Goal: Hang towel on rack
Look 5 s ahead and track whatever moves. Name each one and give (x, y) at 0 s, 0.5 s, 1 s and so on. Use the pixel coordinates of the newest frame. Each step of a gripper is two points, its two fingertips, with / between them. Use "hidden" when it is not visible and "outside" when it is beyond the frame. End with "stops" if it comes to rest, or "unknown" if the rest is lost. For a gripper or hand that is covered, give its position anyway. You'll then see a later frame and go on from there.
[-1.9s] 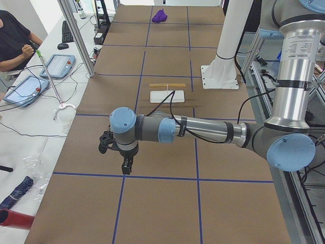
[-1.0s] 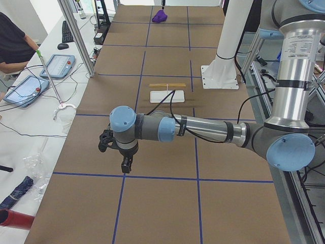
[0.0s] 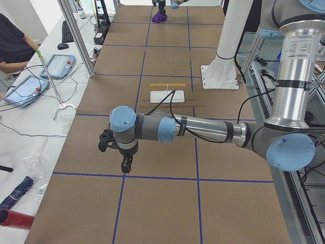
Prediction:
purple towel: (159, 17) (159, 17) (159, 17) (159, 17) (148, 17) (137, 17) (136, 25) (135, 32) (139, 35) (143, 37) (148, 39)
robot's left gripper: (129, 169)/(133, 151) (128, 169)/(133, 151) (128, 169)/(133, 151) (127, 167)/(133, 149) (126, 164)/(132, 146) (119, 158)/(127, 141) (111, 140)/(119, 125) (115, 109)/(119, 95) (130, 82)/(129, 67) (141, 64)/(135, 51) (147, 54)/(139, 43)
robot's right gripper: (164, 19)/(161, 14) (164, 19)/(161, 15) (163, 20)/(161, 18) (160, 19)/(160, 18) (150, 11)/(150, 11) (139, 9)/(138, 8) (133, 18)/(133, 18) (135, 24)/(135, 24) (141, 26)/(141, 26) (145, 28)/(145, 28) (146, 28)/(146, 28)

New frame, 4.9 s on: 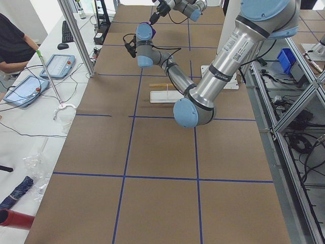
purple towel: (147, 39) (149, 40) (151, 42) (152, 43) (153, 45) (151, 48) (154, 49) (158, 50) (163, 52) (170, 58) (175, 66)
robot's left gripper: (146, 56)/(138, 44) (148, 49)/(139, 38) (147, 47)/(139, 38) (144, 42)/(143, 41) (143, 37)/(142, 37) (142, 36)/(142, 36) (143, 34)/(142, 34) (145, 33)/(145, 33) (156, 37)/(156, 37) (168, 49)/(167, 49) (170, 58)/(169, 58)
robot's right gripper: (146, 28)/(146, 28) (147, 29)/(147, 29) (148, 29)/(148, 30) (148, 29)/(148, 29) (151, 27)/(151, 29) (160, 25)/(160, 27) (159, 16)/(159, 15) (158, 12)/(158, 8) (161, 6)/(160, 1) (164, 6)/(163, 0) (164, 6)/(163, 1)

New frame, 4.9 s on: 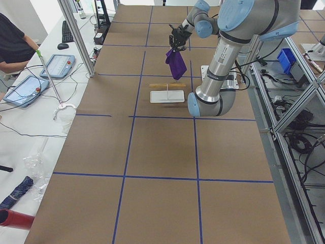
purple towel: (176, 64) (169, 75) (164, 82) (162, 87) (161, 90) stops
robot's left gripper: (170, 56)/(170, 55) (161, 69)/(161, 69) (154, 80)/(154, 80) (152, 92)/(152, 91) (155, 96)/(149, 90) (151, 95)/(144, 87) (137, 98)/(135, 89) (123, 108)/(125, 98) (111, 131)/(118, 118) (121, 162)/(128, 146) (130, 176)/(136, 158)

